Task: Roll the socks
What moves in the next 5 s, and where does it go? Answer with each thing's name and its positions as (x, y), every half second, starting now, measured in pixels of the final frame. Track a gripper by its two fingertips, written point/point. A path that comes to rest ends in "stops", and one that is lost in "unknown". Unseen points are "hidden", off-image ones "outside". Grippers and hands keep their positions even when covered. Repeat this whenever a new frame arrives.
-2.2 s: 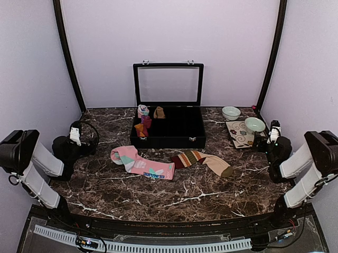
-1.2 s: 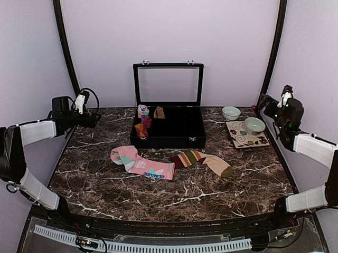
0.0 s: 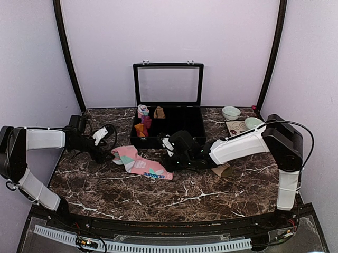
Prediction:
pink patterned sock: (140, 164) (142, 165) (144, 167) (146, 167) (148, 168) (147, 171) (148, 169) (147, 169) stops
left gripper: (104, 162)/(115, 156) (109, 159)/(117, 154) (115, 155)/(119, 152) (125, 148)/(127, 145) (135, 144)/(136, 141) (132, 151)/(133, 148) (134, 135)/(127, 133) (120, 116)/(104, 113) (119, 147)/(106, 143) (122, 176)/(109, 173) (118, 183)/(105, 183)
right gripper: (169, 171)/(164, 163) (169, 178)/(165, 172) (170, 186)/(166, 181) (167, 192)/(164, 188) (161, 197)/(159, 194) (159, 198)/(157, 195) (158, 200)/(156, 198) (157, 202)/(155, 200) (156, 205)/(152, 202) (159, 209)/(152, 205) (167, 210)/(159, 207)

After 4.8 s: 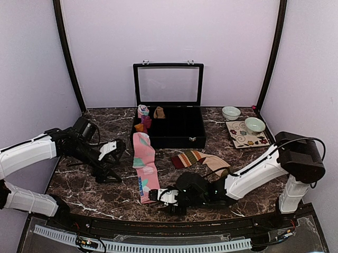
pink patterned sock: (145, 167) (145, 167) (143, 166) (141, 165) (140, 164) (140, 164) (140, 164) (139, 164) (138, 165) stops
left gripper: (121, 181)/(107, 180) (113, 189)/(99, 188) (107, 196)/(92, 193) (114, 201)/(103, 198) (128, 199)/(119, 197) (134, 199)/(126, 196) (136, 199)/(130, 196) (135, 199)/(129, 196) (131, 199)/(124, 196) (128, 199)/(119, 196) (128, 198)/(120, 196)
right gripper: (165, 212)/(157, 209) (171, 206)/(164, 202) (161, 203)/(151, 198) (149, 199)/(144, 196) (147, 198)/(143, 196) (146, 197)/(143, 195) (146, 197)/(144, 195) (151, 197)/(147, 195) (163, 191)/(154, 184) (173, 191)/(161, 177) (171, 201)/(160, 187)

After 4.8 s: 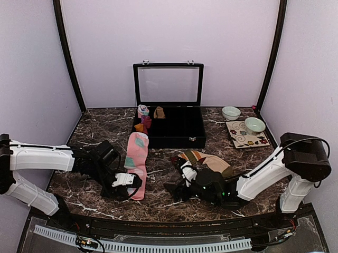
left gripper: (128, 198)/(118, 196) (129, 199)/(121, 196) (129, 199)/(124, 196) (129, 199)/(127, 197) (128, 200)/(126, 197) (127, 201)/(125, 198) (127, 201)/(125, 199) (125, 201)/(122, 199) (117, 198)/(108, 195) (125, 195)/(117, 192) (131, 196)/(124, 193)
right gripper: (176, 201)/(164, 185) (166, 202)/(155, 190) (156, 204)/(146, 196) (147, 205)/(137, 201) (145, 206)/(135, 203) (144, 208)/(134, 204) (144, 208)/(134, 203) (145, 207)/(134, 200) (141, 195)/(135, 192) (144, 194)/(138, 191) (147, 194)/(140, 193)

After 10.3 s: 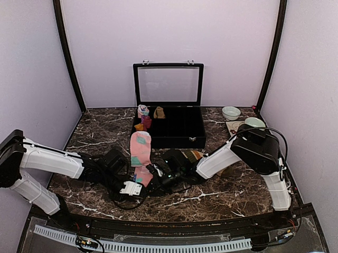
left gripper: (137, 199)/(133, 196) (136, 198)/(133, 195) (137, 197)/(134, 195) (135, 197)/(133, 195) (136, 199)/(134, 197) (136, 200)/(134, 198) (135, 199)/(133, 197) (135, 199)/(133, 197) (135, 199)/(133, 197) (134, 199)/(131, 197) (130, 196)/(126, 194)
right gripper: (148, 195)/(142, 194) (149, 195)/(143, 193) (157, 195)/(151, 191) (173, 200)/(164, 192) (164, 207)/(153, 201) (153, 211)/(144, 207) (149, 212)/(140, 207) (148, 212)/(140, 206) stops

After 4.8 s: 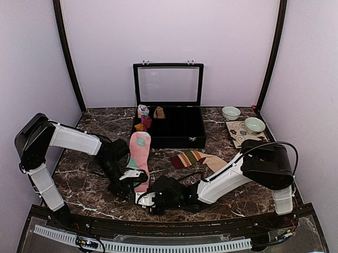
left gripper: (133, 199)/(130, 197) (123, 190)/(116, 188) (124, 201)/(116, 197) (131, 200)/(125, 197) (132, 199)/(127, 196) (134, 199)/(130, 196) (137, 198)/(132, 196) (136, 199)/(131, 196) (135, 196)/(132, 194) stops
right gripper: (148, 212)/(140, 206) (147, 205)/(137, 199) (148, 199)/(139, 197) (148, 197)/(141, 195) (148, 196)/(141, 195) (148, 196)/(141, 194) (149, 195)/(142, 193) (149, 195)/(142, 193) (149, 195)/(140, 193) (163, 194)/(154, 187) (178, 193)/(167, 181)

